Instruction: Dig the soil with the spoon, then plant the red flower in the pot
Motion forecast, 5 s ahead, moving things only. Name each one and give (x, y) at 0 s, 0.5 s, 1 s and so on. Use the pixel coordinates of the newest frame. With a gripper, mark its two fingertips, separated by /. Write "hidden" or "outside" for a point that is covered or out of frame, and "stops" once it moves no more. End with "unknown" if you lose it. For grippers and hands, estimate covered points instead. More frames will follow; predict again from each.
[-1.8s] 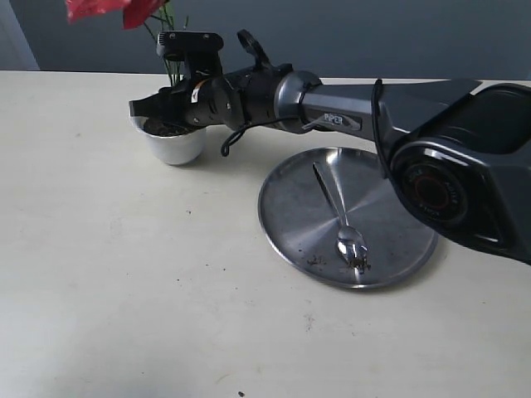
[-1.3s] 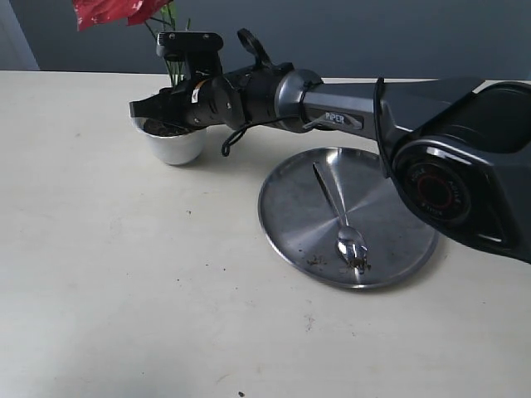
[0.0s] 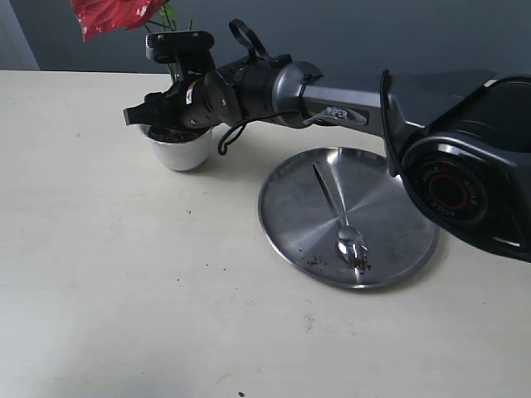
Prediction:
white pot with soil: (178, 135) (183, 136) (185, 136) (187, 137) (192, 137) (197, 137) stops
red flower with green stems: (153, 45) (150, 44) (149, 42) (148, 40) (152, 38) (158, 35) (129, 40) (149, 38) (162, 38) (168, 39) (166, 43)
robot's right gripper: (151, 119)/(189, 113) (153, 117)/(190, 109) (154, 117)/(191, 108) (156, 116)/(193, 108) (158, 116)/(194, 108) (154, 110)/(200, 97) (173, 103)/(183, 100) (169, 85)/(180, 82) (168, 65)/(179, 62) (178, 78)/(188, 75) (185, 116)/(194, 113)

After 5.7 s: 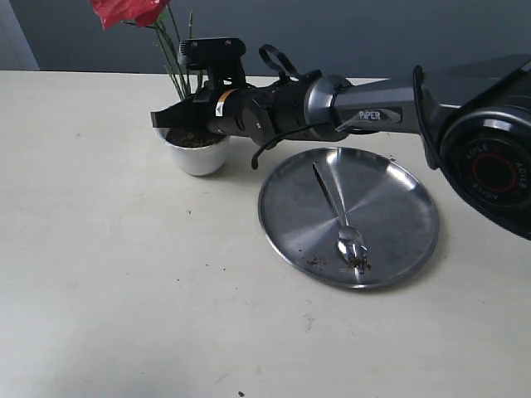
red flower with green stems: (163, 48) (178, 48) (191, 50) stops
robot's right gripper: (186, 123)/(196, 121) (176, 127)/(211, 122) (183, 120)/(221, 113) (233, 115)/(238, 113) (305, 132)/(305, 132) (323, 170)/(323, 170) (460, 113)/(460, 113) outside outside stops

